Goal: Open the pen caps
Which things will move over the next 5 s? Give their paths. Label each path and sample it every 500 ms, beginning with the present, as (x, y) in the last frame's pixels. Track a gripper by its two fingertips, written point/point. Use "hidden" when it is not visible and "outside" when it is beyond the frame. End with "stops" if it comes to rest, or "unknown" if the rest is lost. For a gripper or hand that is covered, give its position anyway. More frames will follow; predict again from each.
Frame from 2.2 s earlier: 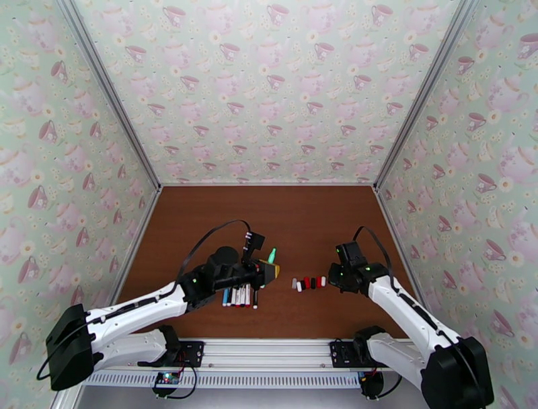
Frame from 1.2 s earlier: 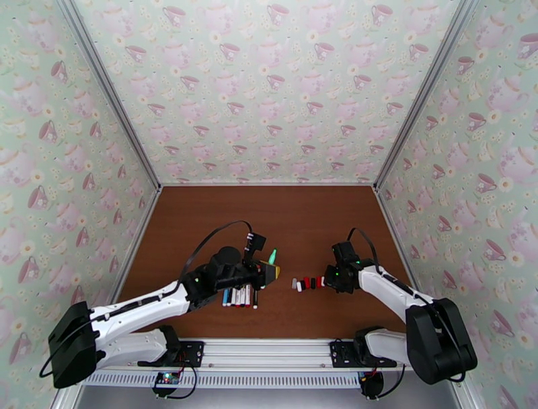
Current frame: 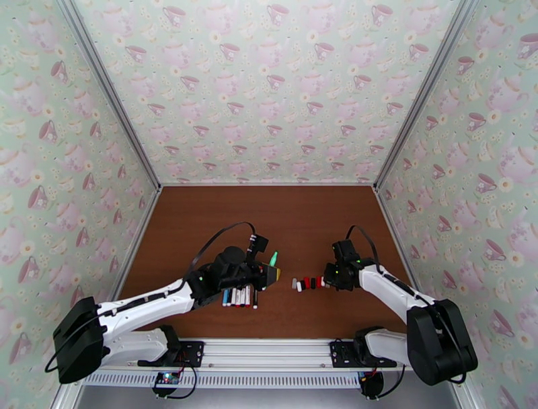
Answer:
green marker: (270, 270) (270, 270) (267, 273) (263, 277) (261, 279) hidden (266, 287) (266, 290) (264, 291) stops
left gripper: (279, 274)/(275, 273) (279, 274)/(275, 273) (276, 277)/(271, 276) (272, 280)/(267, 279) (270, 283)/(265, 282) (270, 284)/(264, 284) (270, 286)/(264, 286) (269, 288)/(263, 288) (267, 289)/(261, 289) stops
right gripper: (324, 281)/(332, 280) (324, 279)/(333, 279) (316, 273)/(324, 271) (309, 266)/(314, 264) (307, 266)/(311, 264) (311, 272)/(314, 272) stops

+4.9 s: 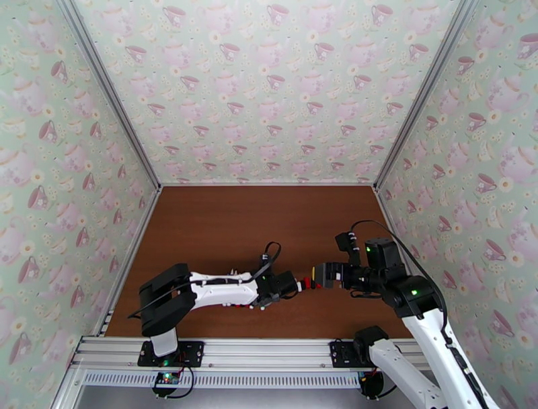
left gripper: (265, 290)/(259, 290) (264, 290)/(258, 290) (262, 290)/(256, 290) (261, 289)/(255, 289) (261, 288)/(253, 288) (264, 273)/(254, 272) (252, 252)/(244, 250) (235, 240)/(221, 239) (219, 238)/(196, 238) (206, 236)/(174, 236) (205, 234)/(171, 235)
right gripper: (313, 273)/(316, 273) (313, 273)/(316, 273) (313, 273)/(316, 273) (313, 273)/(316, 273) (313, 273)/(316, 273) (310, 265)/(313, 262) (310, 252)/(313, 247) (314, 242)/(318, 236) (320, 236)/(326, 229) (325, 230)/(336, 225) (328, 226)/(359, 229)

